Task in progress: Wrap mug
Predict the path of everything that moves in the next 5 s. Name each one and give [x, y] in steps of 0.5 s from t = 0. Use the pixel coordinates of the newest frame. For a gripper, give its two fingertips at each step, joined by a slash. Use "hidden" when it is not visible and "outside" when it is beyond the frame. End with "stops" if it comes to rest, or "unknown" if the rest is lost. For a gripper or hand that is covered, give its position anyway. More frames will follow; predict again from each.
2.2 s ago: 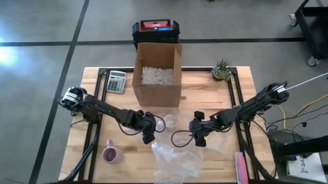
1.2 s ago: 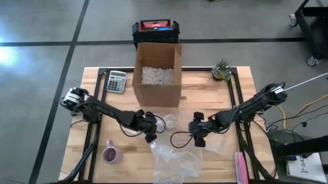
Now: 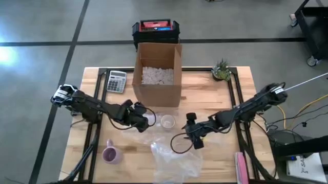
clear bubble wrap sheet: [173, 127] [173, 127] [173, 127] [173, 127] [172, 126] [172, 127] [172, 127] [172, 126] [171, 126] [171, 126] [166, 126]
left gripper: [134, 122]/[134, 120] [135, 122]/[135, 120] [136, 122]/[136, 120] [135, 122]/[135, 120] [132, 119]/[132, 117] [129, 120]/[129, 118] [128, 121]/[128, 119] [124, 120]/[124, 116] [126, 127]/[129, 117] [136, 134]/[141, 121] [144, 136]/[149, 122]
right gripper: [184, 138]/[182, 128] [177, 134]/[175, 125] [170, 130]/[169, 122] [166, 128]/[165, 121] [166, 128]/[165, 124] [166, 129]/[165, 125] [166, 129]/[165, 125] [172, 127]/[170, 122] [193, 127]/[191, 120] [209, 131]/[208, 126] [199, 129]/[199, 127]

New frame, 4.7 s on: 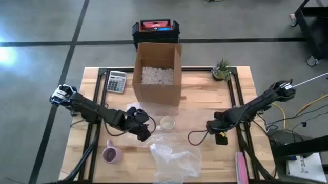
clear bubble wrap sheet: [171, 126] [163, 127] [155, 127] [152, 126] stops
left gripper: [140, 135]/[146, 122] [146, 136]/[152, 123] [153, 136]/[158, 123] [159, 133]/[162, 123] [162, 132]/[164, 123] [162, 132]/[164, 123] [162, 132]/[164, 123] [153, 138]/[157, 126] [165, 128]/[166, 118] stops
right gripper: [212, 133]/[211, 130] [190, 127]/[190, 124] [171, 122]/[171, 120] [165, 122]/[165, 120] [171, 121]/[171, 115] [173, 122]/[172, 114] [165, 126]/[164, 119] [164, 124]/[163, 121] stops

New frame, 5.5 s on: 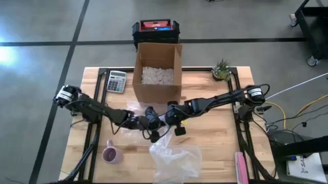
left gripper: [162, 128]/[163, 117] [166, 125]/[166, 119] [165, 124]/[165, 120] [163, 122]/[163, 119] [165, 124]/[165, 119] stops
right gripper: [165, 122]/[165, 120] [165, 123]/[165, 118] [164, 124]/[163, 117] [164, 122]/[163, 120] [165, 121]/[165, 117] [169, 118]/[168, 111] [168, 120]/[166, 113] [166, 122]/[164, 116] [166, 123]/[164, 117] [164, 122]/[163, 120] [164, 122]/[163, 120]

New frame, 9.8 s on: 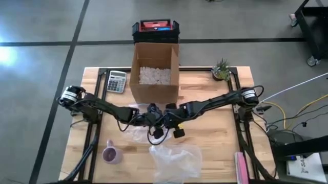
clear bubble wrap sheet: [149, 123] [150, 123] [151, 123] [151, 123] [151, 123] [152, 123] [152, 123] [154, 123] [161, 122] [164, 126] [164, 126]
left gripper: [168, 122]/[167, 120] [168, 122]/[167, 120] [168, 122]/[167, 120] [161, 123]/[160, 117] [147, 124]/[146, 113] [138, 124]/[137, 115] [134, 125]/[133, 119] [136, 125]/[135, 122] [162, 124]/[162, 121] [171, 124]/[170, 121] [172, 124]/[171, 120]
right gripper: [163, 125]/[163, 122] [169, 124]/[168, 119] [174, 123]/[172, 116] [176, 123]/[175, 115] [176, 123]/[175, 116] [176, 124]/[175, 116] [177, 125]/[175, 117] [176, 126]/[175, 118] [173, 126]/[172, 118] [171, 126]/[170, 118] [168, 124]/[167, 118]

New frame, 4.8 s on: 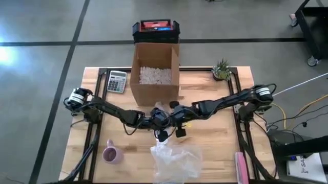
left gripper: [173, 124]/[172, 121] [171, 125]/[170, 119] [158, 128]/[156, 116] [168, 129]/[164, 118] [169, 127]/[164, 116] [166, 129]/[161, 117] [164, 129]/[160, 118] [165, 128]/[162, 120] [166, 127]/[165, 122] stops

